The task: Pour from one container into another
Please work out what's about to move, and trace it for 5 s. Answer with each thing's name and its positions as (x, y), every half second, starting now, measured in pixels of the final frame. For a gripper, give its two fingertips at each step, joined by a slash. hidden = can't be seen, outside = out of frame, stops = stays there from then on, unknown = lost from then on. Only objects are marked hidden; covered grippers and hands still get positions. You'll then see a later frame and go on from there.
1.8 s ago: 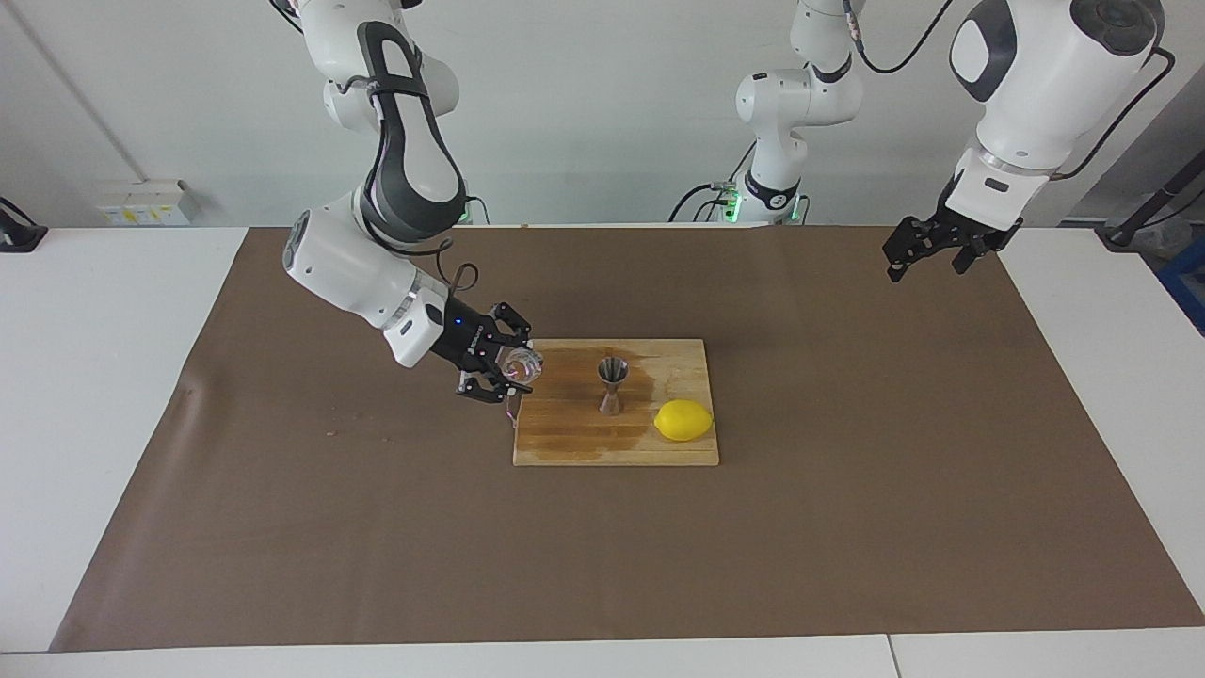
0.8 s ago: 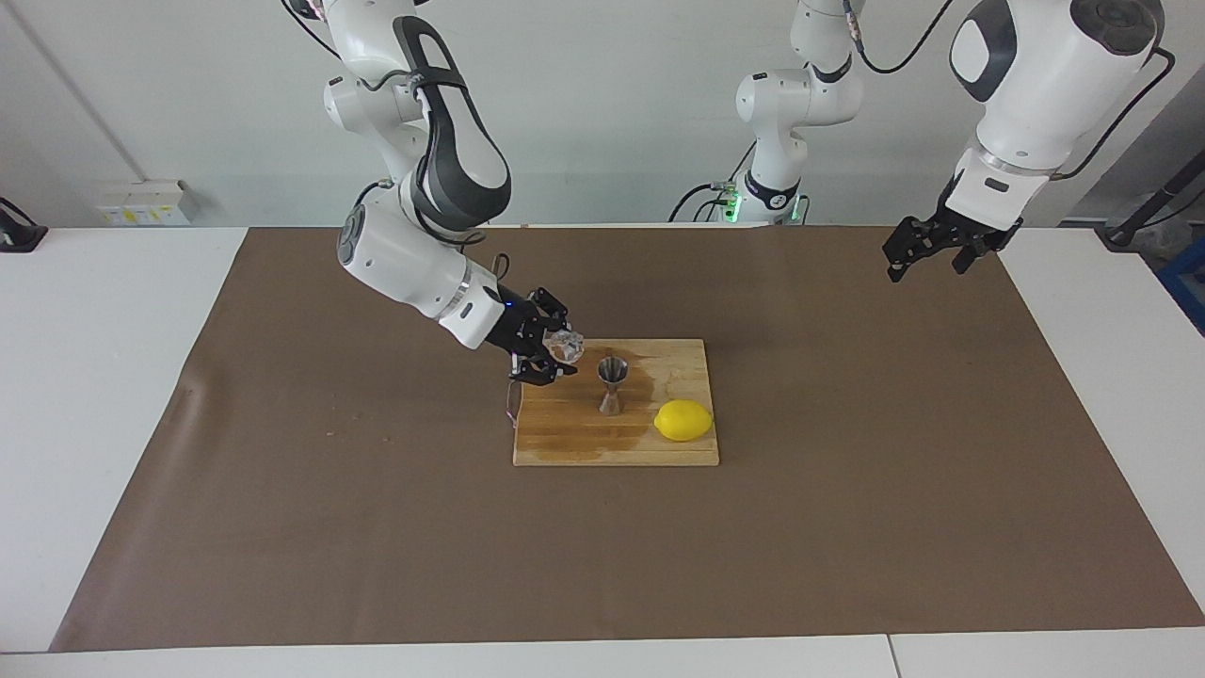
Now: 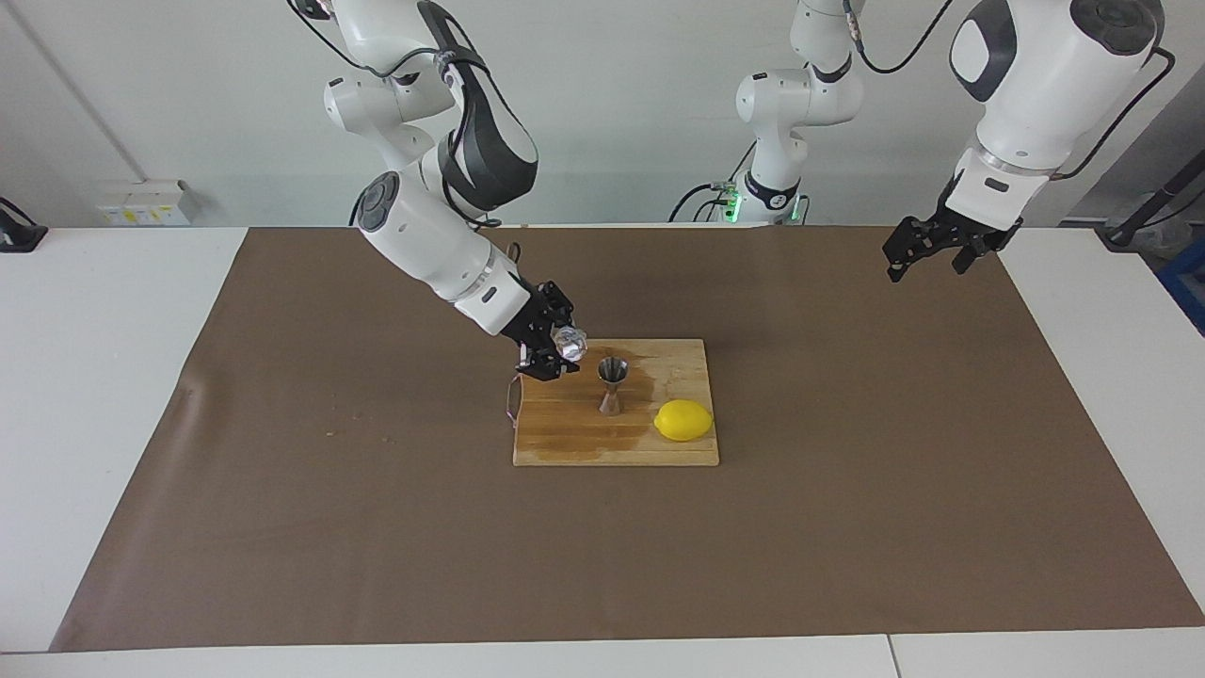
small clear glass: (569, 343) (575, 350) (583, 350) (584, 350) (586, 348) (587, 345) (586, 342) (588, 340) (594, 346) (599, 353) (598, 357)
robot's right gripper: (574, 371)/(579, 346) (583, 379)/(588, 354) (591, 377)/(595, 353) (584, 379)/(589, 355) (590, 377)/(594, 354) (590, 371)/(593, 347) (587, 366)/(590, 342) (591, 368)/(595, 344) (599, 377)/(606, 353) stops

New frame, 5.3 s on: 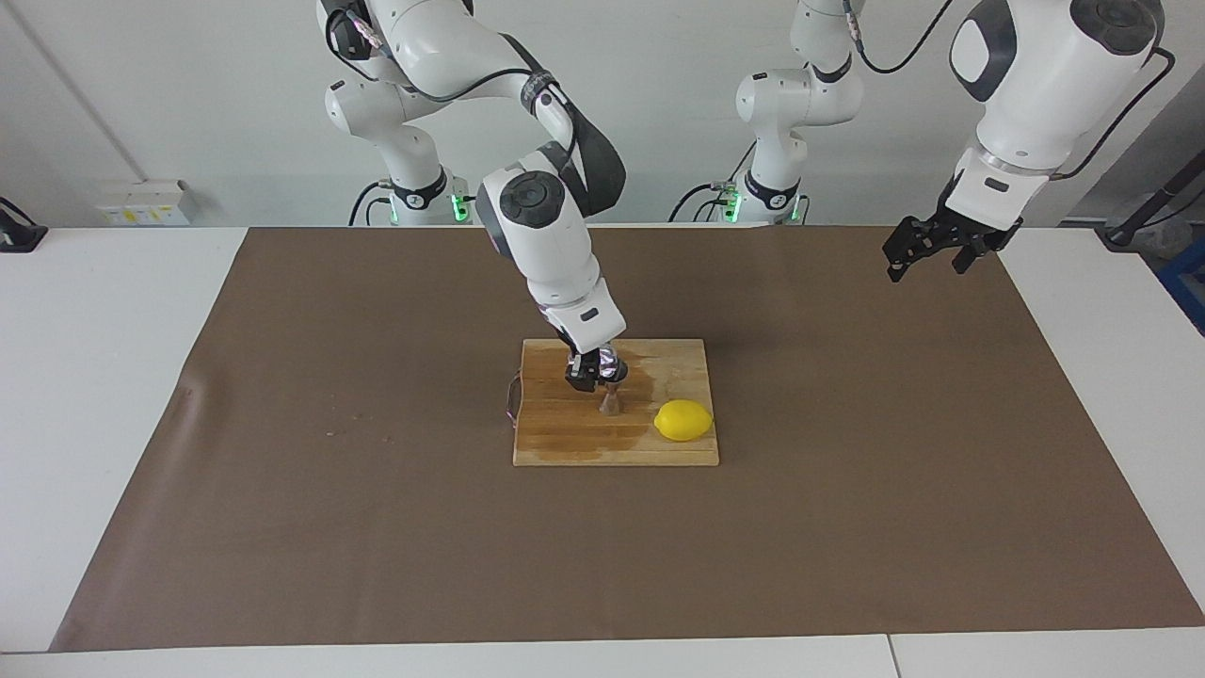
small clear glass: (597, 360) (599, 362) (599, 362) (600, 358) (601, 358) (597, 360) (597, 360) (597, 360) (589, 348) (501, 358) (361, 379)
robot's right gripper: (597, 387)/(604, 364) (597, 386)/(605, 363) (596, 383)/(603, 360) (600, 381)/(606, 358) (597, 382)/(603, 359) (596, 383)/(602, 360) (597, 383)/(603, 360) (601, 381)/(608, 358) (599, 370)/(606, 345) (503, 390)/(513, 363) (361, 411)/(378, 384)

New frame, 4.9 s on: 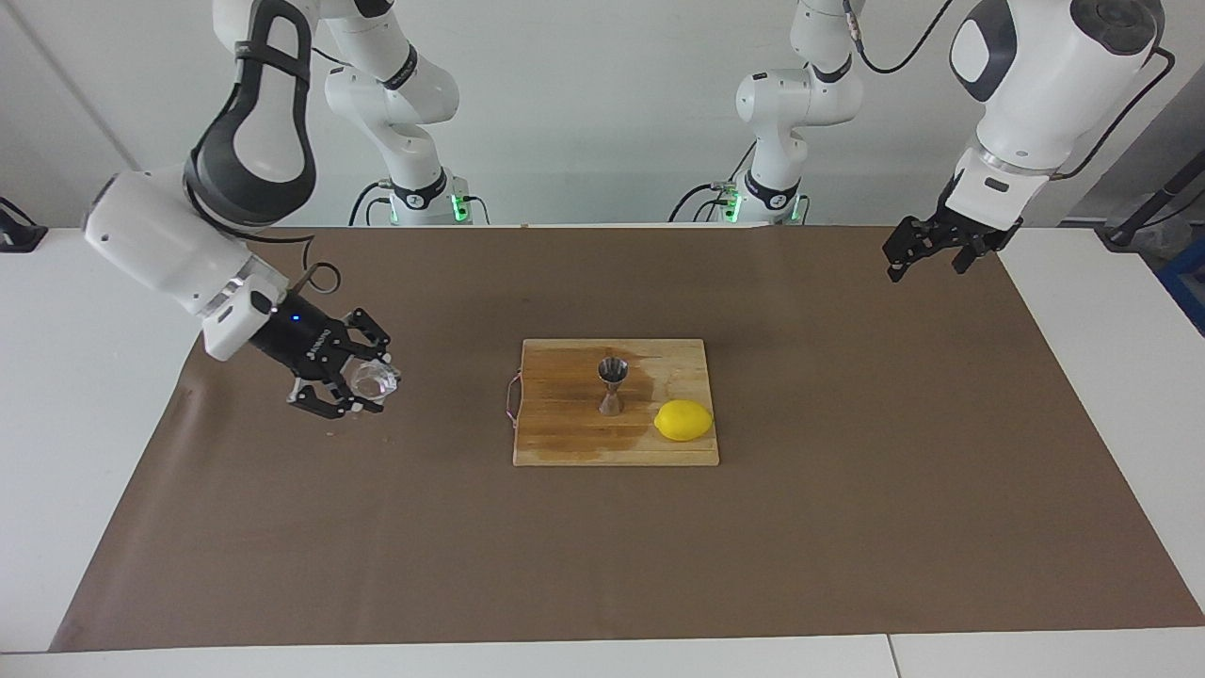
small clear glass: (375, 379) (328, 382) (318, 389) (326, 402) stops
robot's right gripper: (386, 410)/(402, 383) (325, 410)/(344, 385) (328, 414)/(344, 390) (340, 426)/(355, 403) (333, 425)/(348, 403) (334, 426)/(349, 405) (326, 432)/(352, 396) (309, 422)/(343, 376) (261, 385)/(309, 337) (186, 359)/(237, 317) (163, 323)/(228, 287)

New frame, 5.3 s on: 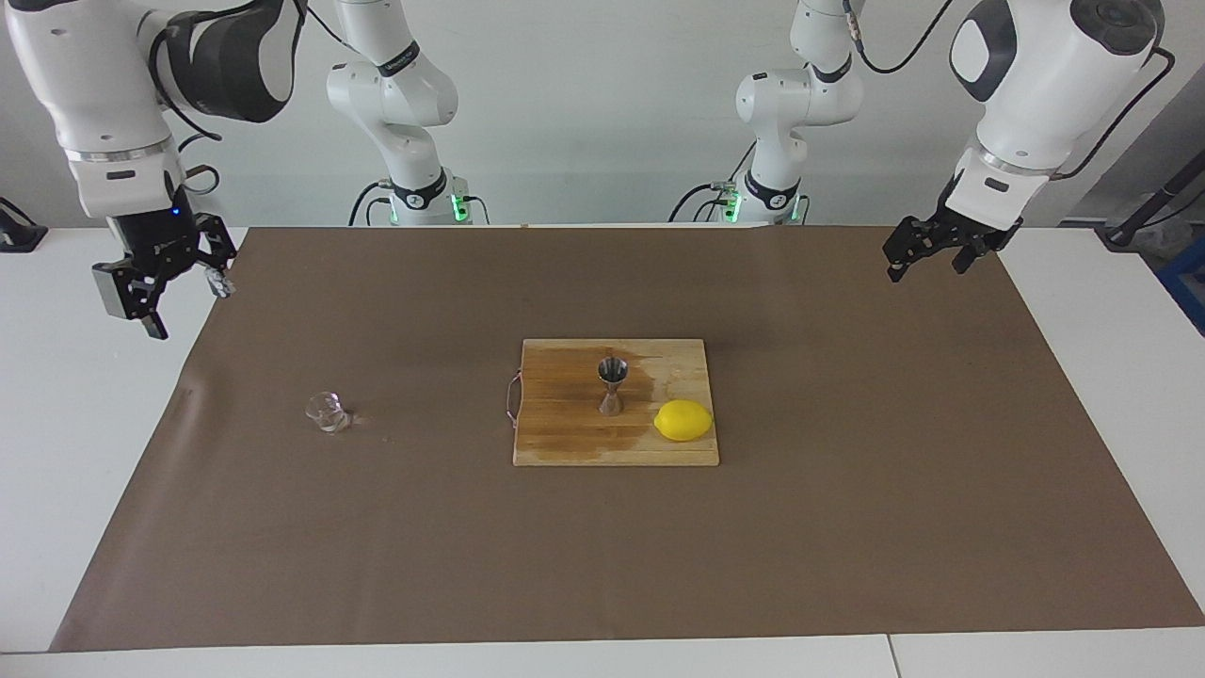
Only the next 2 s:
robot's right gripper: (185, 305)/(259, 278) (206, 276)/(278, 274) (203, 259)/(269, 261) (222, 240)/(290, 242) (229, 225)/(298, 231)

